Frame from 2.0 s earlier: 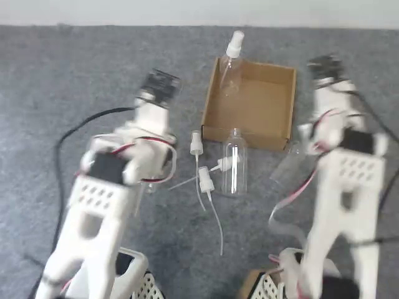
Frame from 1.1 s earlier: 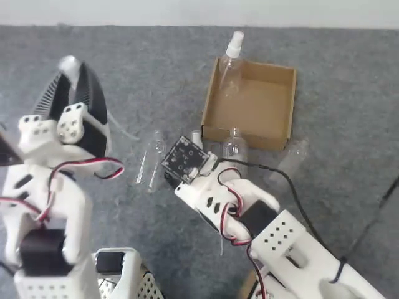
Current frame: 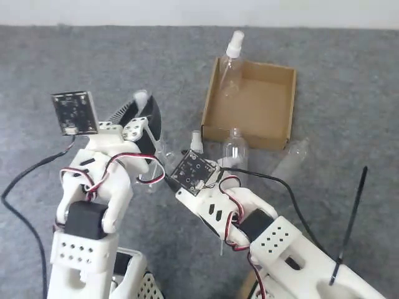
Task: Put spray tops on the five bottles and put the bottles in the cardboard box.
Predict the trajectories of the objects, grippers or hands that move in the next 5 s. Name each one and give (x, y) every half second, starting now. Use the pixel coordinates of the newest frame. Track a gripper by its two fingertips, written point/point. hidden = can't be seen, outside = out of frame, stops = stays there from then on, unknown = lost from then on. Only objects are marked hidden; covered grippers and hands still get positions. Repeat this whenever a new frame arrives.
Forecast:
clear plastic bottle: (185, 168) (188, 167) (188, 167) (188, 166) (188, 166) (188, 166) (194, 158) (213, 122) (192, 111) (194, 125) (226, 104)
white spray top with tube: (148, 116) (166, 127) (172, 135) (172, 137) (172, 137) hidden (179, 128) (203, 88) (181, 75) (185, 89) (224, 72)
left gripper: (135, 100)/(152, 94) (152, 110)/(168, 108) (155, 112)/(180, 113) (142, 95)/(168, 97) (153, 102)/(173, 105) (155, 107)/(176, 110) (126, 98)/(152, 98) (134, 123)/(162, 126) (161, 133)/(198, 150) stops
right gripper: (163, 174)/(182, 151) (161, 162)/(180, 138) (162, 160)/(182, 139) (161, 158)/(182, 138) (161, 158)/(183, 139) (162, 160)/(184, 141) (168, 150)/(191, 132) (189, 110)/(216, 96) (169, 101)/(197, 86) (171, 114)/(199, 99) (209, 91)/(236, 83)

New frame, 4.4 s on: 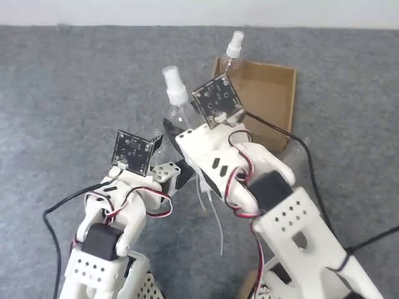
clear plastic bottle: (187, 130) (220, 108) (252, 87) (270, 70) (276, 74) (275, 77) (275, 77) (275, 77) stops
white spray top with tube: (177, 93) (216, 76) (255, 59) (277, 45) (285, 50) (283, 53) (283, 52) (283, 52) (284, 51) (285, 51) (286, 55)
right gripper: (164, 118)/(191, 103) (201, 96)/(228, 86) (238, 73)/(265, 70) (259, 55)/(286, 55) (267, 60)/(292, 61) (264, 64)/(291, 64) (264, 64)/(291, 64) (265, 64)/(292, 64) (266, 63)/(295, 64) (267, 62)/(298, 64) (266, 61)/(299, 62)

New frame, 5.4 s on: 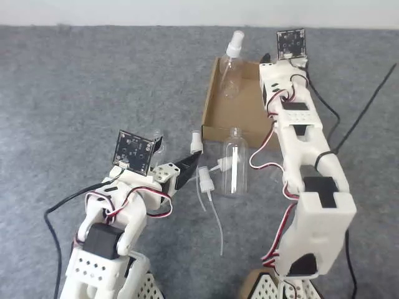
clear plastic bottle: (289, 163) (289, 163) hidden hidden hidden hidden (328, 173) stops
white spray top with tube: (197, 157) (197, 157) (197, 157) (197, 157) (197, 157) (197, 157) (197, 157) (197, 157) (197, 157) (189, 156) (187, 156)
left gripper: (163, 136)/(201, 151) (163, 136)/(201, 151) (163, 136)/(202, 151) (164, 136)/(202, 151) (159, 134)/(197, 148) (147, 131)/(183, 141) (135, 128)/(169, 134) (146, 130)/(177, 135) (173, 136)/(198, 142) (174, 136)/(194, 141) (175, 135)/(193, 140)
right gripper: (268, 54)/(300, 54) (276, 40)/(310, 42) (275, 84)/(309, 85) (275, 127)/(308, 128) (281, 156)/(312, 156) (298, 166)/(326, 160) (315, 175)/(340, 165) (321, 179)/(346, 167) stops

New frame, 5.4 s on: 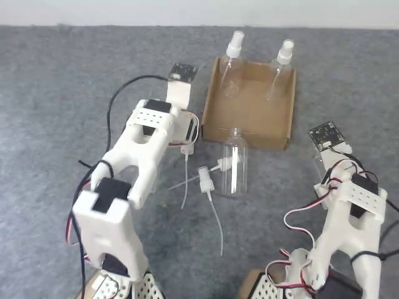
white spray top with tube: (187, 156) (176, 156) (161, 156) (151, 163) (144, 174) (140, 181) (140, 181) (140, 181) (140, 181) (140, 181) (130, 170)
left gripper: (175, 135)/(193, 138) (176, 138)/(188, 141) (161, 134)/(173, 137) (150, 139)/(163, 142) (142, 151)/(155, 153) (137, 158)/(151, 160) (137, 158)/(151, 160) (137, 159)/(151, 161) (137, 159)/(151, 161) (137, 159)/(151, 161) (124, 148)/(139, 148)
right gripper: (321, 180)/(345, 168) (321, 180)/(345, 168) (321, 180)/(345, 168) (317, 177)/(342, 165) (310, 172)/(337, 159) (305, 177)/(335, 163) (310, 192)/(342, 179) (335, 194)/(364, 183) (338, 193)/(362, 182) (335, 189)/(358, 178) (310, 181)/(333, 170)

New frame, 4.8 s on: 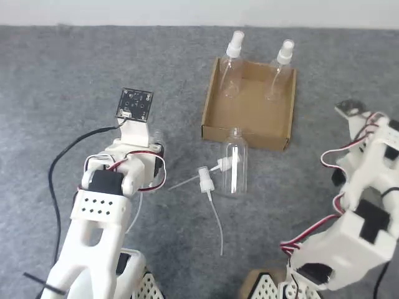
clear plastic bottle: hidden hidden hidden (188, 169) (181, 174) (180, 176) (181, 176) (183, 175) (184, 175) stops
white spray top with tube: (140, 181) (116, 155) (91, 128) (81, 107) (101, 100) (120, 101) (129, 107) (147, 123) (165, 139) (171, 145) (172, 147)
left gripper: (137, 159)/(151, 161) (104, 132)/(120, 130) (70, 106)/(90, 98) (54, 86)/(76, 74) (74, 80)/(96, 68) (97, 80)/(117, 71) (107, 86)/(127, 79) (128, 103)/(149, 99) (150, 120)/(171, 120) (133, 102)/(161, 104) (137, 108)/(159, 110)
right gripper: (335, 184)/(358, 173) (272, 178)/(295, 164) (209, 172)/(231, 155) (165, 170)/(186, 150) (155, 173)/(175, 152) (154, 174)/(172, 152) (155, 174)/(173, 151) (157, 173)/(176, 150) (159, 172)/(179, 149) (161, 166)/(182, 147) (162, 168)/(182, 148)

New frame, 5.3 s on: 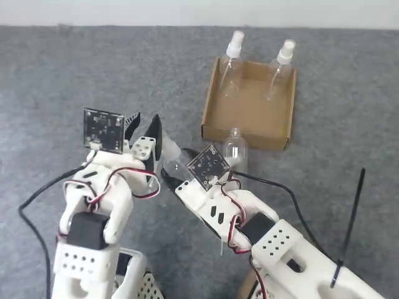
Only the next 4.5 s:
clear plastic bottle: (186, 174) (197, 164) (201, 116) (202, 124) (203, 131) (238, 113) (272, 95) (273, 97) (275, 100) (274, 102)
white spray top with tube: (172, 149) (186, 134) (194, 82) (199, 92) (204, 102) (241, 86) (278, 70) (279, 73) (282, 76) (282, 77)
left gripper: (140, 112)/(158, 114) (124, 124)/(150, 125) (149, 133)/(181, 142) (150, 132)/(188, 146) (150, 130)/(195, 149) (150, 131)/(189, 144) (149, 131)/(183, 139) stops
right gripper: (162, 168)/(183, 148) (176, 155)/(202, 140) (180, 107)/(210, 95) (180, 113)/(213, 101) (181, 119)/(216, 106) (220, 101)/(252, 93) (258, 83)/(288, 81) (259, 86)/(288, 84) (265, 86)/(291, 86) (264, 87)/(290, 87)

